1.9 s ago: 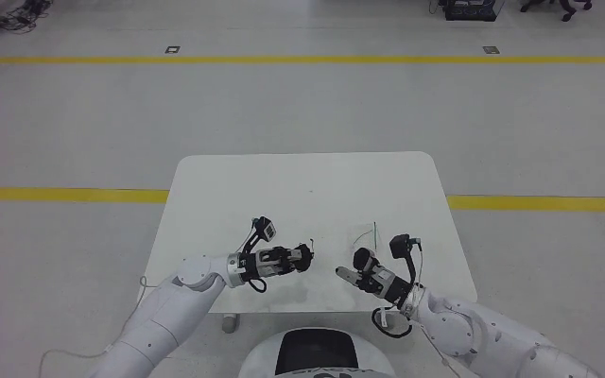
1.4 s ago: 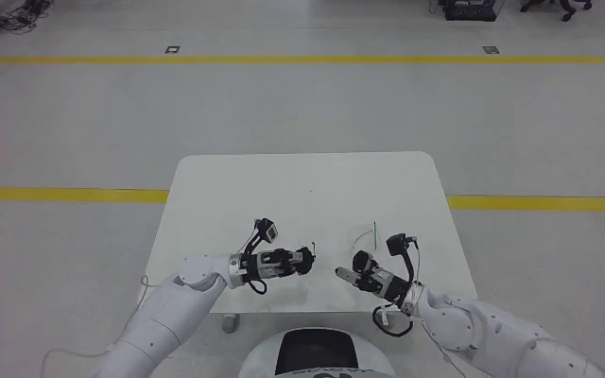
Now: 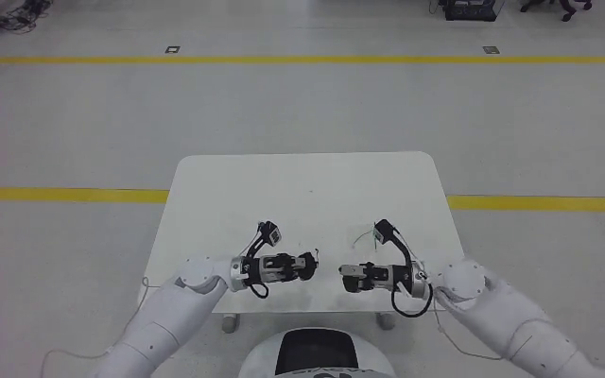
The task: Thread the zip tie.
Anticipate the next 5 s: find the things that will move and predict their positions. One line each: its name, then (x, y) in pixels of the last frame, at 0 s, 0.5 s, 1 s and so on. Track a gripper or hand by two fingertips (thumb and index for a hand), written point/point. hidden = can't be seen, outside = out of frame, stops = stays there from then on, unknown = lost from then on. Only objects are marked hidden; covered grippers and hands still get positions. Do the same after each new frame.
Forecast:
black zip tie: (318, 259) (326, 264) (331, 257) (333, 245) (332, 241) (330, 240) (329, 240) (330, 242) (335, 246) (341, 247) (342, 246)
robot's left gripper: (315, 263)/(315, 263) (325, 269)/(324, 269) (330, 270)/(330, 270) (334, 252)/(333, 252) (330, 245)/(330, 245) stops
robot's right gripper: (341, 268)/(344, 280) (356, 247)/(343, 276) (354, 244)/(338, 275) (359, 231)/(334, 265) (357, 230)/(332, 262) (338, 243)/(334, 250) (339, 245)/(334, 251) (337, 248)/(337, 249) (340, 247)/(340, 247) stops

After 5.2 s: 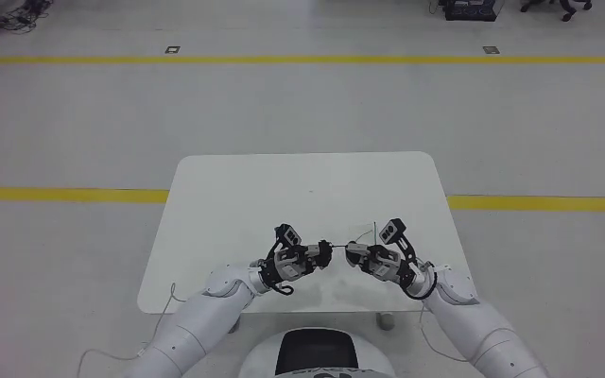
black zip tie: (343, 246) (344, 246) (344, 247) (344, 247) (344, 247) (344, 248) (343, 249) (341, 252) (340, 255) (338, 257) (336, 259)
robot's right gripper: (345, 245)/(345, 246) (346, 246)/(346, 246) (347, 246)/(346, 246) (346, 247)/(346, 247) (346, 247)/(346, 247) (345, 247)/(345, 248) (344, 248)/(344, 248) (340, 250)/(340, 250) (338, 253)/(338, 254) (337, 256)/(337, 257) (335, 259)/(335, 259)

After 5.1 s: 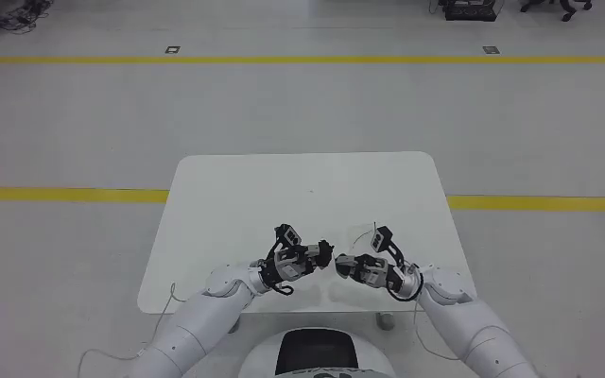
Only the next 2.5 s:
robot's right gripper: (334, 259)/(334, 259) (336, 260)/(336, 260) (352, 243)/(346, 256) (383, 228)/(361, 254) (389, 224)/(364, 248) (395, 224)/(368, 247)

